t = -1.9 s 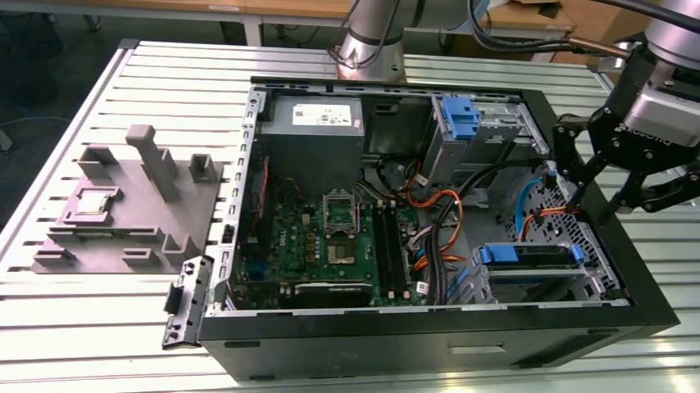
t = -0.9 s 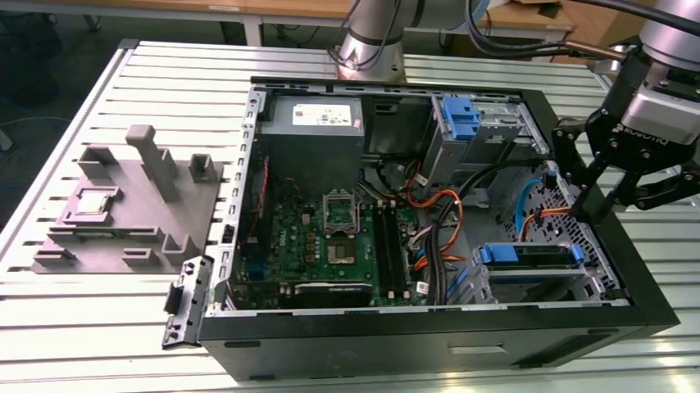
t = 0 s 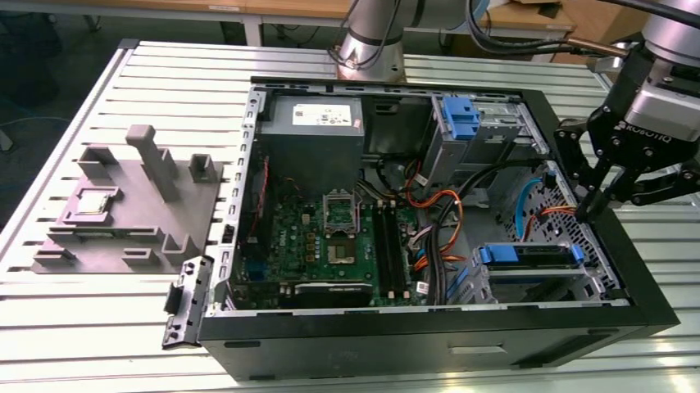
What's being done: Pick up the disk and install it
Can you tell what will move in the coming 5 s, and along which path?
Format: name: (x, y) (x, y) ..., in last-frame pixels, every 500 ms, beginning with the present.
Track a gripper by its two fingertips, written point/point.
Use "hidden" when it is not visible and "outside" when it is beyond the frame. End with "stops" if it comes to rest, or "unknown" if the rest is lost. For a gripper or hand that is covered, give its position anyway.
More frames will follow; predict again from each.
gripper: (585, 215)/(592, 218) (586, 213)/(593, 216) (583, 213)/(590, 216) (583, 213)/(590, 216) (583, 213)/(590, 216) (579, 213)/(586, 216) (576, 214)/(583, 217) (575, 214)/(581, 218) (572, 215)/(579, 219) (570, 215)/(576, 219) (567, 215)/(573, 220)

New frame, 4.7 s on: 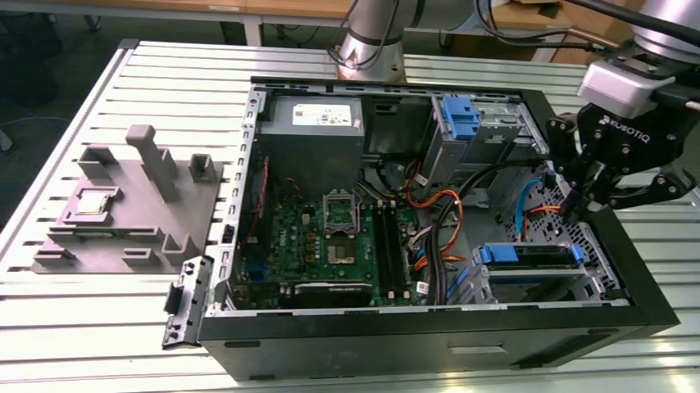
gripper: (569, 215)/(575, 219) (566, 215)/(572, 220) (564, 216)/(569, 220) (562, 217)/(567, 222) (566, 225)/(571, 230) (565, 227)/(570, 232) (561, 228)/(565, 233) stops

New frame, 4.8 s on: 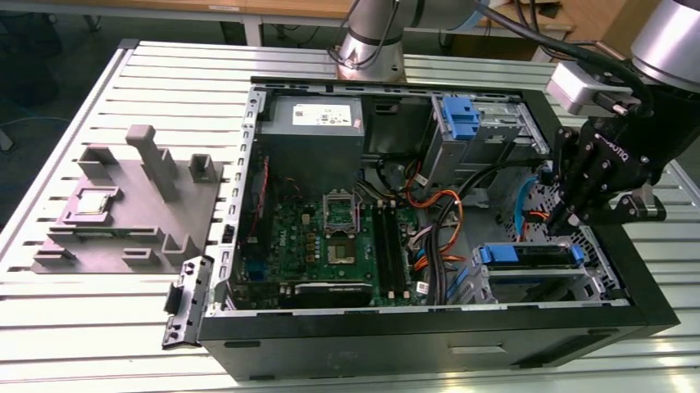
gripper: (557, 227)/(560, 232) (559, 225)/(562, 230) (560, 228)/(563, 233) (562, 233)/(565, 239) (556, 235)/(559, 240) (555, 238)/(558, 243) (554, 240)/(557, 246) stops

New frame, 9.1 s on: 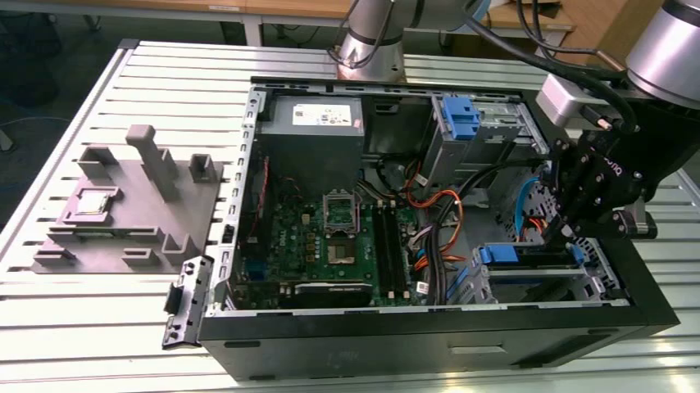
gripper: (550, 235)/(558, 249) (554, 241)/(554, 242) (554, 241)/(554, 242) (554, 241)/(554, 241) (554, 241)/(554, 241) (547, 241)/(548, 242) (550, 238)/(550, 239) (557, 231)/(557, 231) (560, 228)/(560, 229) (560, 228)/(560, 228) (565, 222)/(565, 223)

